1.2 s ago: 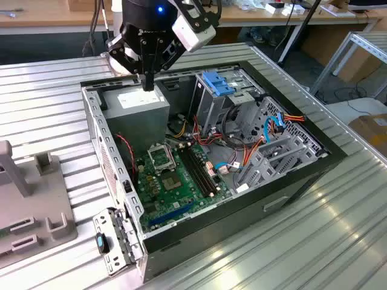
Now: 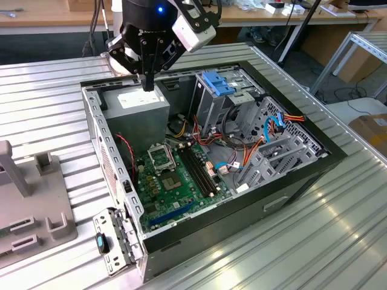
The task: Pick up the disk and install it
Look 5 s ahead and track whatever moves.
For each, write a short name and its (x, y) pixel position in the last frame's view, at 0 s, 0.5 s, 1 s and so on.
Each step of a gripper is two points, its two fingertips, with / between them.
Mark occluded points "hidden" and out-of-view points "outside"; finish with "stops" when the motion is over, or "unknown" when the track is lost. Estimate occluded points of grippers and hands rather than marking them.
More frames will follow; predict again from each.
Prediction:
gripper: (148, 89)/(147, 89) (146, 89)/(145, 89) (138, 90)/(138, 90) (133, 91)/(133, 91) (129, 92)/(129, 92) (128, 92)/(127, 92) (123, 93)/(122, 93) (119, 94)/(119, 94) (117, 94)/(117, 94) stops

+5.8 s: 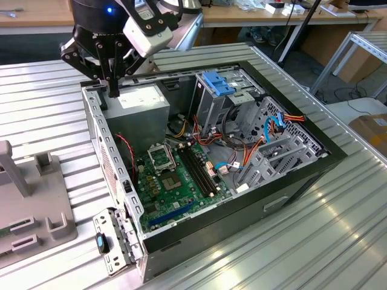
gripper: (114, 95)/(114, 95) (113, 95)/(113, 95) (113, 95)/(112, 95) (112, 95)/(112, 95) (112, 95)/(111, 95) (107, 96)/(106, 96) (100, 97)/(100, 97) (99, 97)/(99, 97) (98, 97)/(98, 98) (95, 98)/(95, 98) (94, 98)/(94, 98)

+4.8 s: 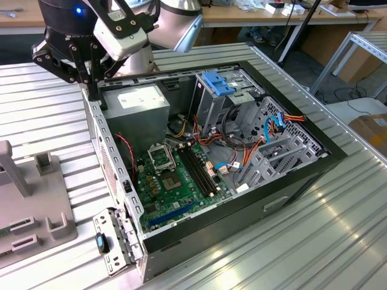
gripper: (94, 98)/(94, 98) (94, 98)/(93, 98) (93, 98)/(93, 98) (92, 98)/(92, 98) (91, 99)/(91, 99) (90, 99)/(90, 99) (87, 99)/(87, 99) (84, 100)/(84, 100) (81, 101)/(80, 101) (79, 101)/(78, 101) (75, 102)/(75, 102)

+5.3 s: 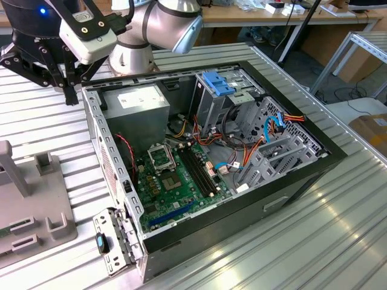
gripper: (73, 102)/(72, 102) (70, 102)/(70, 102) (68, 103)/(67, 103) (67, 103)/(67, 103) (66, 103)/(65, 103) (57, 105)/(56, 105) (48, 106)/(47, 107) (41, 108)/(41, 108) (34, 109)/(34, 109) (29, 110)/(28, 110) (24, 111)/(23, 111)

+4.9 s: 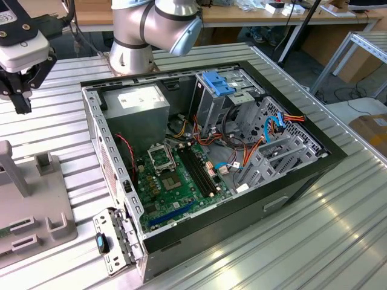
gripper: (25, 111)/(25, 111) (19, 112)/(19, 112) (13, 113)/(13, 113) (9, 113)/(9, 113) (4, 114)/(4, 114) (0, 115)/outside outside outside outside outside outside

